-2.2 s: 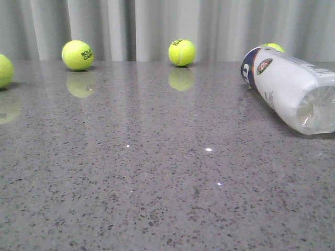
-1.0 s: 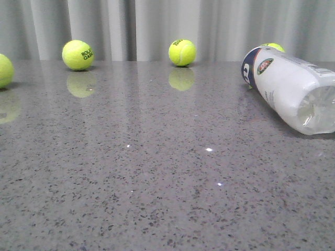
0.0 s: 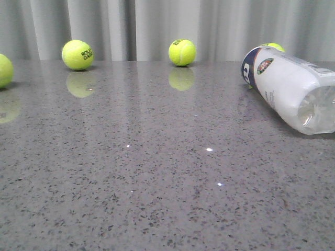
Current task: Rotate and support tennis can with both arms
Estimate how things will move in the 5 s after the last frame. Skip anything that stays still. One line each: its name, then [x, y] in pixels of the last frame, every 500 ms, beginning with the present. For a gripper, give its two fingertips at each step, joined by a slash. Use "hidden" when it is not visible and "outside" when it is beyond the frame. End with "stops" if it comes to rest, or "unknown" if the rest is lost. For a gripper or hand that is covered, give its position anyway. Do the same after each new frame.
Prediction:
white and blue tennis can: [291, 88] [291, 88] [295, 88] [281, 60] [248, 34] [181, 71] [179, 86] [179, 85] [178, 85] [177, 83] [176, 81]
robot's right gripper: outside [292, 22]/outside [272, 70]/[311, 73] [274, 68]/[307, 71] [228, 12]/[241, 4] [185, 75]/[176, 55] [182, 92]/[172, 71] [182, 95]/[172, 71] [183, 82]/[173, 57] [183, 81]/[173, 57] [181, 79]/[171, 54]

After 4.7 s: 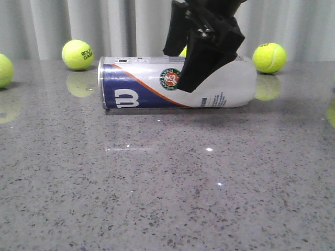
robot's right gripper: [183, 81]/[172, 56] [179, 77]/[171, 52] [175, 72]/[170, 47] outside outside outside outside outside stops

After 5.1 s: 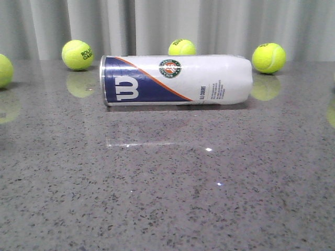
white and blue tennis can: [176, 80] [176, 80] [175, 79] [171, 73] [167, 67] [105, 16] [9, 20] [6, 91] [5, 89] [5, 85] [5, 85]
robot's left gripper: outside outside [26, 59]/[53, 26] [103, 91]/[125, 59] [129, 65]/[131, 62] outside outside outside outside outside outside

